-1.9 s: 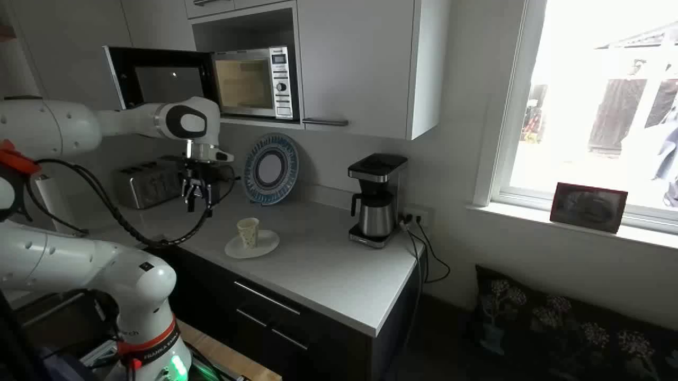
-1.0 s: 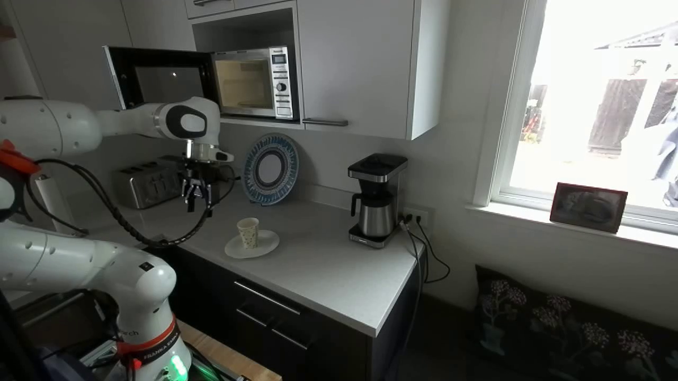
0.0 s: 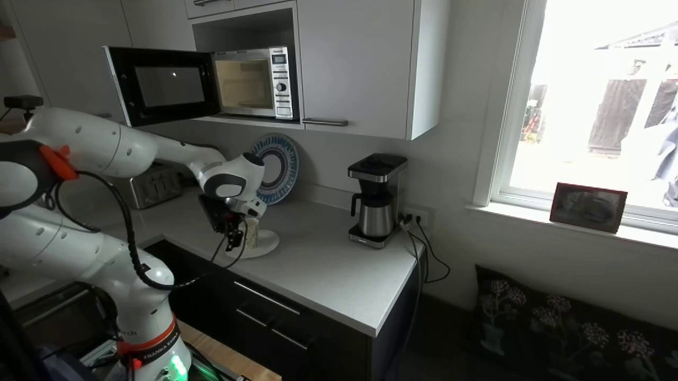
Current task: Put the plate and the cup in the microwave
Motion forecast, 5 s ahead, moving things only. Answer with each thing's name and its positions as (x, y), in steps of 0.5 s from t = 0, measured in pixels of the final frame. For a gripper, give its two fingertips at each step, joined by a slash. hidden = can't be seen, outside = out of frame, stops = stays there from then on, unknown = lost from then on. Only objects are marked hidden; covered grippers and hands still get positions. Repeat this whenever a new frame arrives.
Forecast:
gripper: (229, 251)/(220, 234) (233, 250)/(225, 232) (241, 247)/(231, 230) (257, 243)/(243, 226) (257, 243)/(243, 226) (259, 244)/(245, 226) (264, 251)/(249, 235) (268, 254)/(254, 237) (274, 258)/(260, 242) (275, 255)/(264, 238) (273, 252)/(263, 235)

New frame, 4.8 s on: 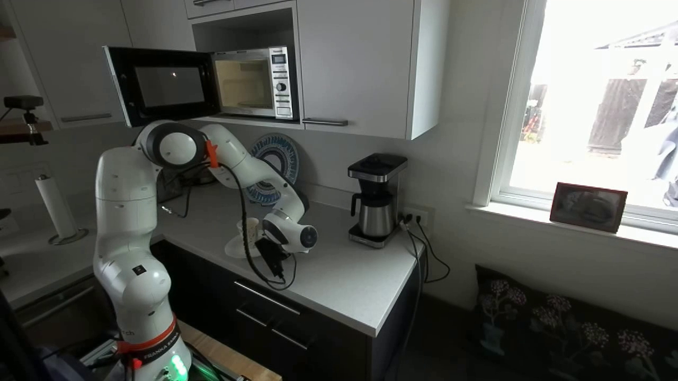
gripper: (275, 253)/(264, 236) (271, 251)/(262, 233) (270, 252)/(261, 234) (266, 255)/(259, 243) (262, 255)/(262, 254) (262, 255)/(262, 254) (263, 254)/(263, 253) (265, 252)/(264, 252) (266, 248)/(266, 247) stops

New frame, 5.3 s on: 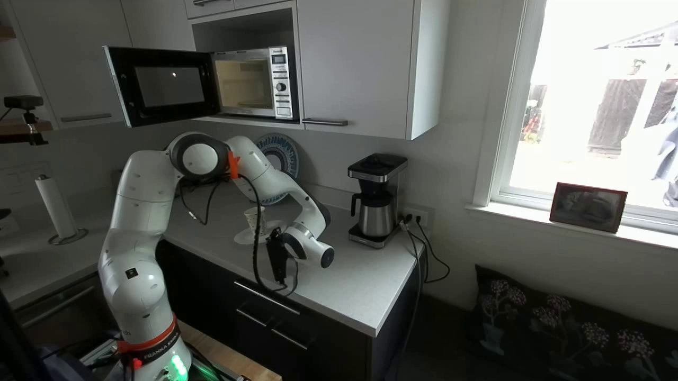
white plate: (260, 232) (260, 227) (259, 225) (260, 222) (264, 210) (268, 198) (266, 190) (264, 184) (263, 182) (260, 177) (250, 167)
cream patterned cup: (256, 221) (257, 217) (256, 214) (257, 210) (260, 199) (264, 188) (262, 179) (261, 172) (260, 170) (257, 165) (249, 154)
gripper: (267, 241)/(267, 240) (268, 237)/(267, 237) (266, 235)/(266, 234) (266, 234)/(266, 233) (271, 219)/(271, 219) (273, 209)/(273, 209) (272, 200)/(272, 200) (271, 191)/(271, 191) (271, 190)/(271, 189) (269, 186)/(269, 185) (261, 174)/(261, 174)

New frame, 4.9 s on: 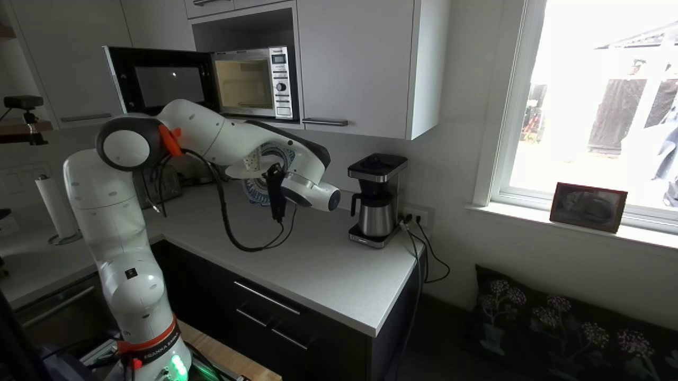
white plate: (253, 169) (244, 161) (241, 154) (237, 147) (236, 143) (233, 136) (230, 129) (227, 123) (227, 122) (225, 120) (223, 116)
cream patterned cup: (251, 157) (243, 149) (239, 142) (236, 136) (235, 132) (231, 125) (227, 118) (225, 111) (225, 110) (223, 108) (222, 104)
gripper: (263, 177)/(263, 177) (256, 169)/(256, 169) (253, 163)/(253, 162) (250, 157)/(250, 157) (250, 153)/(250, 153) (247, 143)/(247, 143) (243, 134)/(243, 134) (240, 128)/(240, 128) (239, 127)/(239, 127) (237, 126)/(237, 126) (232, 120)/(232, 120)

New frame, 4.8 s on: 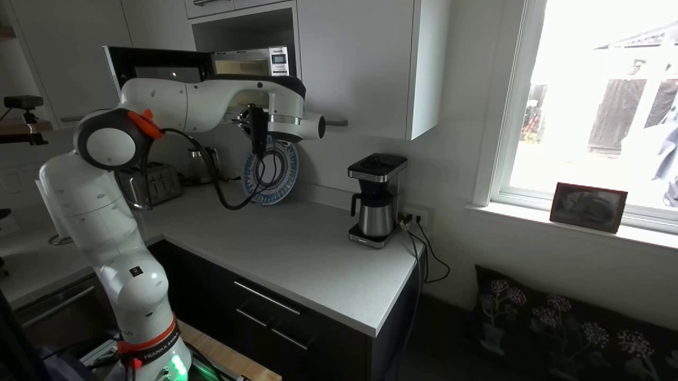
white plate: (224, 119) (222, 113) (221, 110) (220, 109) (223, 105) (226, 101) stops
cream patterned cup: (222, 107) (221, 101) (220, 97) (219, 96) (222, 92) (225, 88) stops
gripper: (234, 123)/(234, 123) (233, 117)/(233, 116) (231, 113)/(231, 113) (232, 113)/(232, 113) (231, 107)/(231, 107) (235, 101)/(235, 101) (237, 101)/(237, 100) (241, 98)/(241, 98) stops

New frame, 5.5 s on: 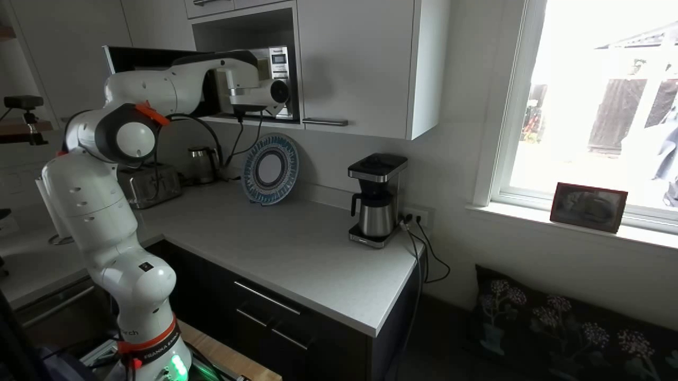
gripper: (246, 98)/(246, 98) (248, 97)/(248, 97) (249, 98)/(249, 98) (251, 100)/(251, 100) (252, 102)/(252, 102) (255, 103)/(255, 102) (255, 104)/(255, 103) (257, 103)/(257, 103) (258, 104)/(258, 98) (258, 104)/(258, 87) (254, 107)/(256, 88)

